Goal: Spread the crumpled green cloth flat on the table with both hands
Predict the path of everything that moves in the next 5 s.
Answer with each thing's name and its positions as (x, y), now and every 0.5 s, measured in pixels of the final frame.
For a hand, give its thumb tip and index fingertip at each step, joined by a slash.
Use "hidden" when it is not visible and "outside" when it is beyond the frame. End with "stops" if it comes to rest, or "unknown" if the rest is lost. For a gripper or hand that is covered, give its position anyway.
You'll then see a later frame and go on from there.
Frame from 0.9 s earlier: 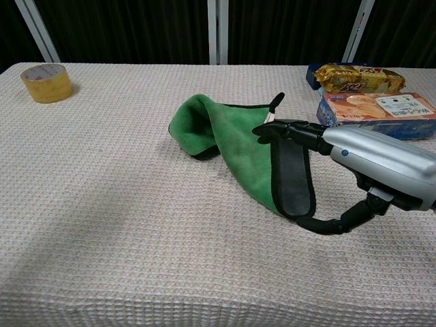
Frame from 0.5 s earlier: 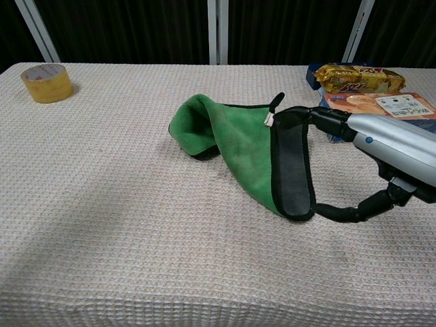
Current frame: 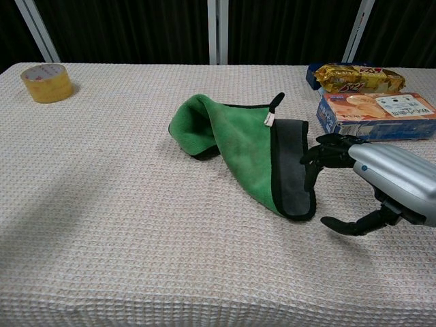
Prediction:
green and grey cloth: (248, 150) (248, 150) (247, 146) (248, 151) (247, 155) (246, 157) (246, 158) (244, 158) (244, 157) (241, 148) (220, 113)
left robot hand: outside outside outside (74, 110)/(107, 51) (157, 103)/(185, 69) (212, 104)/(236, 86) (229, 114)/(250, 100) (248, 120)/(267, 108) (251, 127)/(263, 113) (244, 109)/(250, 93) (186, 55)/(189, 40)
right robot hand: (322, 220)/(308, 189) (306, 227)/(295, 202) (305, 196)/(298, 191) (315, 194)/(306, 193) (295, 203)/(285, 202) (279, 209)/(269, 209) (272, 212)/(263, 212) (266, 211)/(256, 212) (264, 209)/(254, 211) (277, 194)/(267, 195) (273, 111)/(263, 110)

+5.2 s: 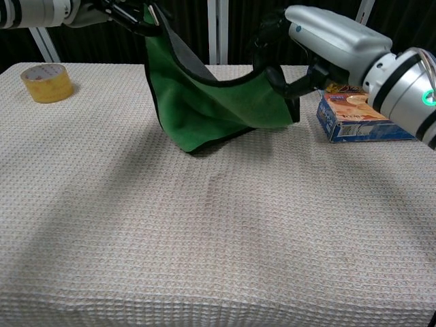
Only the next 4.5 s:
green and grey cloth: (211, 96) (189, 57) (176, 73) (167, 134) (168, 156) (166, 166) (166, 185) (165, 193) stops
left robot hand: (158, 31)/(160, 16) outside (89, 31)/(78, 18) (63, 104)/(59, 94) (52, 157)/(54, 146) (37, 187)/(41, 177) (34, 212)/(60, 169) (12, 189)/(48, 117) (1, 167)/(26, 94) (0, 168)/(19, 98)
right robot hand: (269, 71)/(259, 69) (256, 1)/(250, 0) (266, 46)/(259, 40) (273, 121)/(262, 116) (278, 159)/(264, 155) (266, 189)/(254, 187) (287, 218)/(244, 178) (283, 162)/(242, 135) (254, 138)/(226, 125) (242, 135)/(221, 124)

